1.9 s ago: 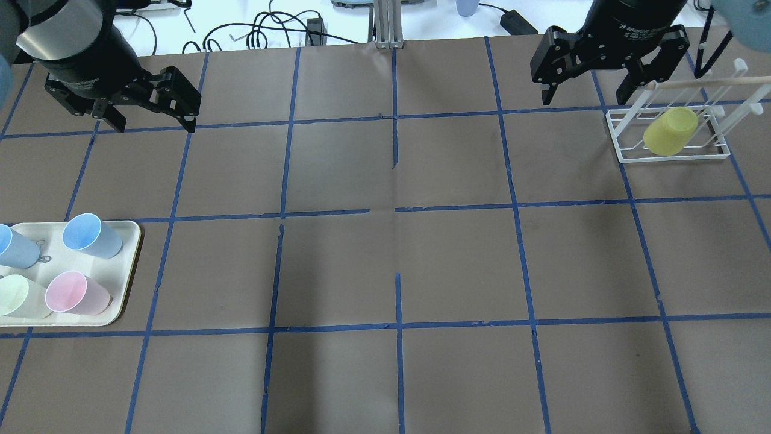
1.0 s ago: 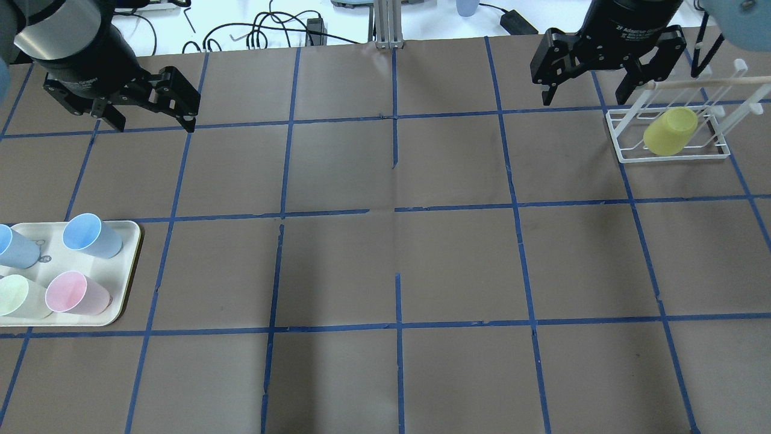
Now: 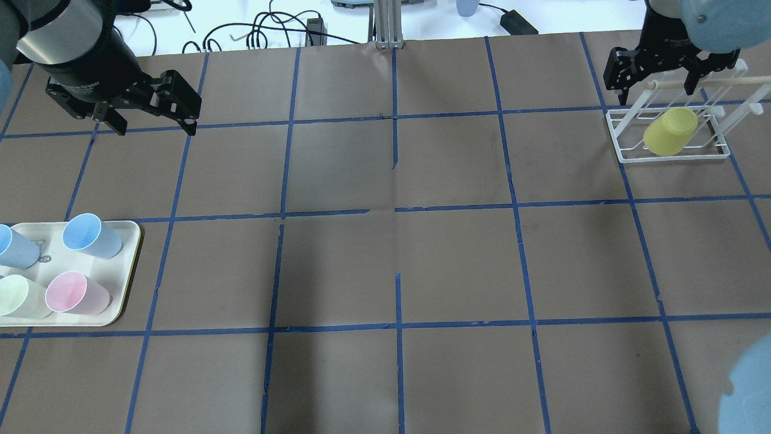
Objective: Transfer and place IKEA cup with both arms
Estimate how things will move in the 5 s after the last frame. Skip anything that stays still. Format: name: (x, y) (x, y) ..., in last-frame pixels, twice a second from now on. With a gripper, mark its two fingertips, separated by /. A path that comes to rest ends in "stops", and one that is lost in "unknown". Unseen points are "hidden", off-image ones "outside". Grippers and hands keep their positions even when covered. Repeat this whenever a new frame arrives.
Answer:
yellow cup: (670, 130) (670, 130) (670, 130) (670, 130) (670, 131) (669, 131) (676, 128) (692, 115) (704, 112) (634, 112) (574, 114)
robot's left gripper: (128, 130)/(192, 130) (129, 131)/(193, 130) (129, 131)/(193, 130) (129, 131)/(193, 130) (129, 131)/(194, 131) (129, 131)/(193, 131) (129, 131)/(193, 131) (129, 131)/(193, 131) (132, 132)/(195, 131) (138, 150)/(195, 134) (155, 166)/(192, 131)
robot's right gripper: (621, 99)/(682, 90) (650, 109)/(707, 98) (654, 130)/(708, 119) (651, 135)/(703, 123) (650, 135)/(700, 124) (656, 133)/(697, 123) (665, 129)/(701, 120) (683, 115)/(722, 105) (686, 109)/(728, 99) (631, 103)/(666, 100) (573, 107)/(600, 115)

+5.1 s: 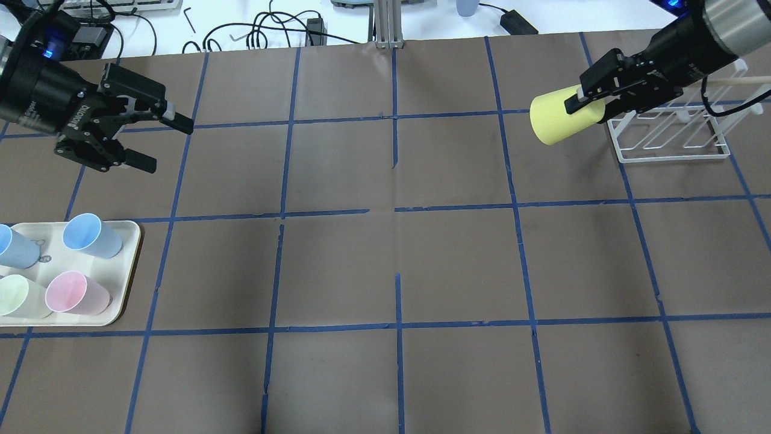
yellow cup: (566, 115) (528, 105) (510, 98) (493, 85) (468, 88) (441, 98) (438, 97) (442, 106) stops
robot's left gripper: (171, 162)/(201, 122) (249, 99)/(238, 33) (315, 63)/outside (347, 78)/(328, 24) (379, 93)/(362, 40) (396, 105)/(377, 49) (418, 118)/(403, 62) (418, 119)/(403, 64) (419, 107)/(404, 52) (422, 95)/(408, 52) (423, 86)/(412, 53)
robot's right gripper: (564, 107)/(590, 117) (534, 92)/(554, 116) (517, 76)/(533, 115) (506, 59)/(518, 107) (479, 61)/(490, 112) (454, 70)/(467, 120) (447, 68)/(460, 116) (451, 80)/(467, 126) stops

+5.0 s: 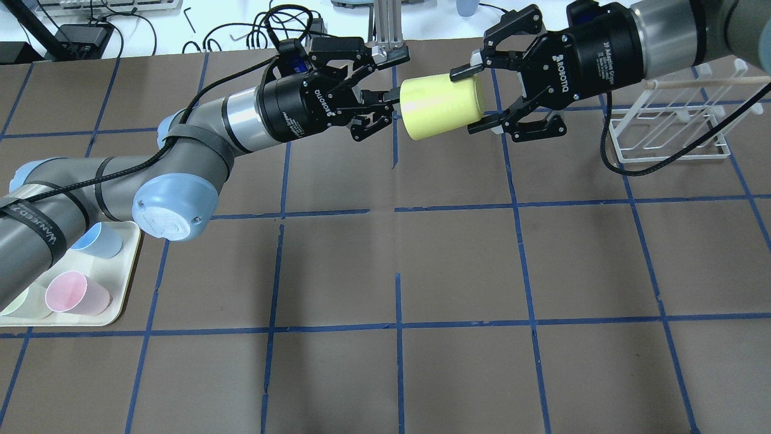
yellow cup: (441, 105) (441, 101) (443, 95) (429, 102) (401, 119) (372, 137) (268, 145) (120, 156) (36, 171) (22, 208) (26, 216)
robot's left gripper: (423, 86)/(412, 53) (423, 80)/(416, 59) (421, 70)/(420, 66) (421, 69)/(421, 67) (420, 93)/(420, 91) (379, 112)/(379, 111) (271, 126)/(272, 125) (131, 141)/(132, 141) (21, 176)/(23, 177) (21, 206)/(22, 206) (29, 211)/(30, 212)
robot's right gripper: (451, 79)/(466, 125) (451, 75)/(467, 122) (452, 73)/(469, 125) (455, 60)/(478, 130) (456, 61)/(479, 131) (468, 99)/(502, 156) (526, 152)/(578, 184) (565, 150)/(626, 169) (555, 128)/(618, 140) (556, 101)/(620, 106) (555, 89)/(620, 91)

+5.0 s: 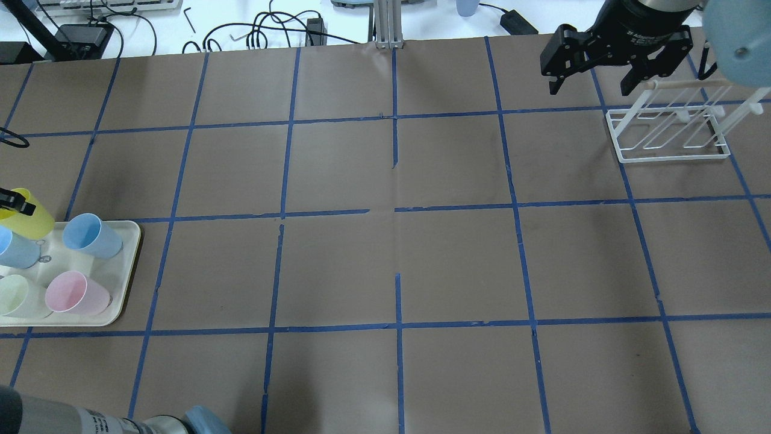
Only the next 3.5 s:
yellow cup: (25, 215) (37, 231) (51, 243) stops
robot's left gripper: (28, 210)/(29, 211) (44, 225)/(46, 226) (33, 224)/(50, 227) outside/(31, 192) (54, 137)/(100, 137) (133, 121)/(189, 119) (147, 116)/(210, 115) (159, 121)/(222, 121)
robot's right gripper: (556, 90)/(621, 92) (538, 88)/(604, 90) (533, 102)/(598, 103) stops

